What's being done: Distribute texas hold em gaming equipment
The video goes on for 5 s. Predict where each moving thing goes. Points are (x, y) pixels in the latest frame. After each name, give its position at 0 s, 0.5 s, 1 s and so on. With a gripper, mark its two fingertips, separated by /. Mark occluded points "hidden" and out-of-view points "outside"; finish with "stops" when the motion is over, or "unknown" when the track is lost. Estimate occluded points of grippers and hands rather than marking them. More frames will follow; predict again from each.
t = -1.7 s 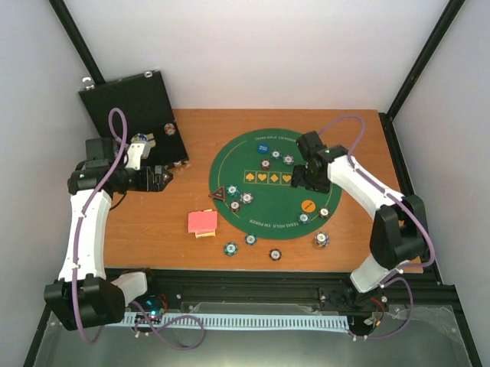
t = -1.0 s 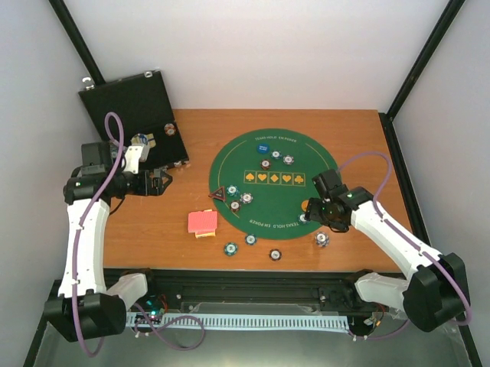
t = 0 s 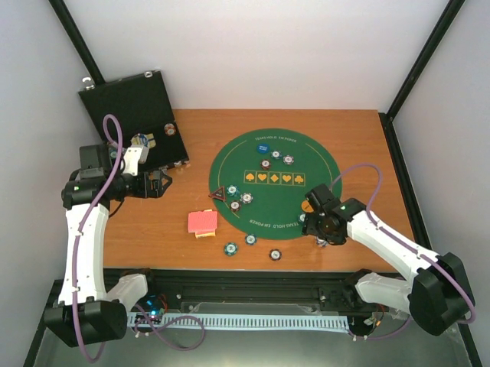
robot's right gripper: (307, 229)/(329, 235) (309, 231)/(331, 238) (310, 234)/(332, 240) (313, 240)/(332, 246) (314, 243)/(330, 248) (315, 244)/(329, 248) (315, 240)/(331, 246) (316, 235)/(330, 241) (316, 236)/(329, 241) (318, 238)/(328, 242) (316, 212)/(326, 216)

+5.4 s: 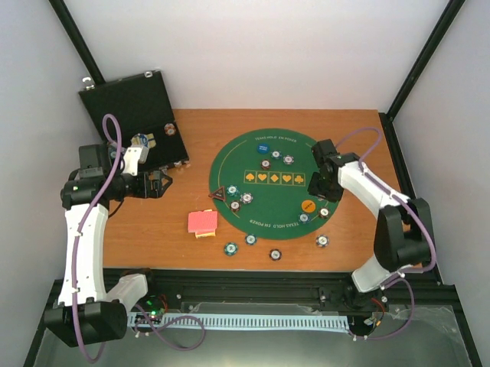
robot's left gripper: (145, 178)/(171, 180) (145, 178)/(171, 181) (145, 177)/(171, 181) (149, 183)/(173, 192) (159, 196)/(174, 215) (173, 211)/(182, 234) (181, 212)/(185, 238) (186, 211)/(188, 239) (186, 213)/(187, 241) (186, 216)/(186, 244) (188, 216)/(184, 244)
robot's right gripper: (316, 194)/(326, 197) (318, 190)/(328, 193) (322, 198)/(332, 202) (321, 186)/(341, 194) (276, 183)/(302, 188) (269, 192)/(291, 198) (260, 199)/(282, 206) (259, 199)/(281, 206) (247, 206)/(272, 212) stops

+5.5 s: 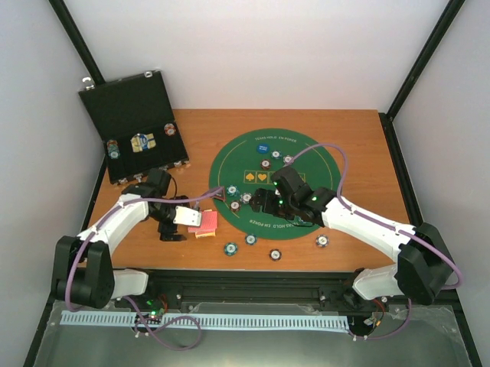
robot's left gripper: (190, 211)/(185, 239) (192, 211)/(187, 238) (194, 209)/(190, 236) (194, 208)/(190, 235) (195, 208)/(191, 235) (195, 208)/(192, 234) (195, 209)/(193, 235) (196, 211)/(193, 235) stops
robot's right gripper: (250, 202)/(273, 208) (250, 201)/(273, 207) (250, 202)/(274, 208) (253, 204)/(276, 210) (253, 204)/(276, 210) (253, 204)/(276, 210) (254, 205)/(276, 211) (255, 206)/(277, 213) (256, 209)/(278, 215) (255, 210)/(275, 217) (242, 212)/(261, 219)

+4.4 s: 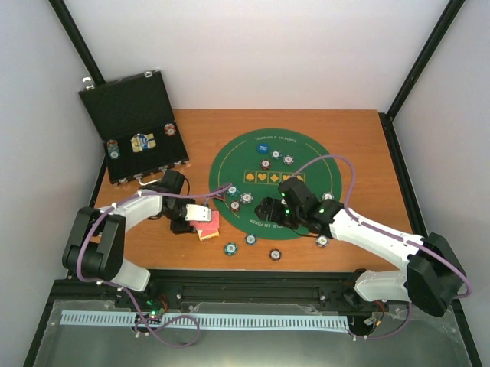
red-backed card deck: (204, 221) (204, 222) (204, 222) (204, 217) (204, 213) (204, 213) (204, 213) (199, 215) (193, 219) stops
robot's left gripper: (196, 216)/(195, 231) (195, 216)/(195, 232) (195, 217)/(195, 233) (195, 211)/(195, 227) (196, 208)/(196, 224) (196, 209)/(196, 226) (195, 206)/(195, 225) (197, 201)/(197, 232) (195, 206)/(195, 233) stops
robot's right gripper: (255, 210)/(276, 217) (245, 211)/(264, 218) (235, 213)/(253, 220) (228, 214)/(242, 220) (214, 215)/(226, 220) (207, 213)/(215, 217) (206, 212)/(207, 213) (202, 217)/(203, 217) (195, 218)/(196, 218) (195, 219)/(195, 220) (190, 220)/(191, 220)

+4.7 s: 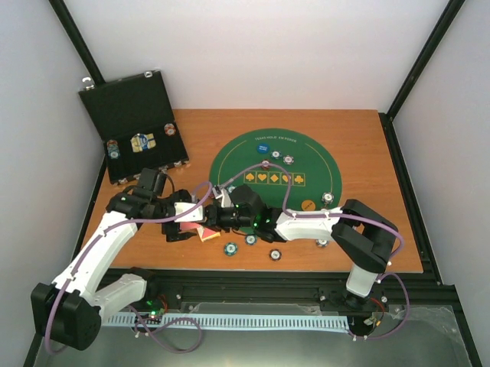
robot's left gripper: (195, 204)/(195, 235) (195, 209)/(195, 229) (193, 209)/(194, 228) (193, 205)/(193, 233) (193, 208)/(193, 235) (193, 212)/(192, 231) (191, 214)/(191, 233) stops
robot's right gripper: (191, 219)/(192, 220) (190, 219)/(191, 220) (191, 219)/(192, 220) (195, 223)/(196, 224) (192, 222)/(193, 223) (193, 222)/(194, 222) (192, 222)/(200, 225) (192, 221)/(196, 223) (197, 223)/(203, 225) stops

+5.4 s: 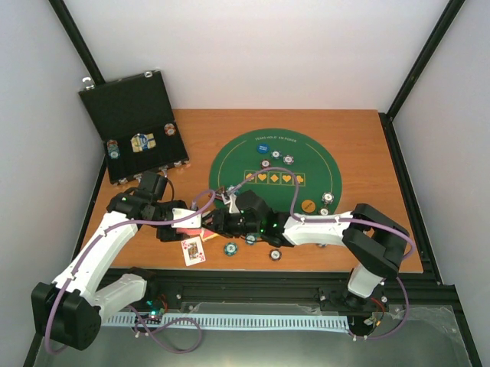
robot's right gripper: (198, 223)/(205, 226) (197, 222)/(198, 223) (197, 222)/(197, 222) (210, 219)/(210, 219) (200, 222)/(206, 225) (196, 225)/(199, 226) (196, 225)/(197, 225) (217, 211)/(217, 211) (206, 217)/(212, 220) (195, 226)/(200, 229) (196, 226)/(197, 227)

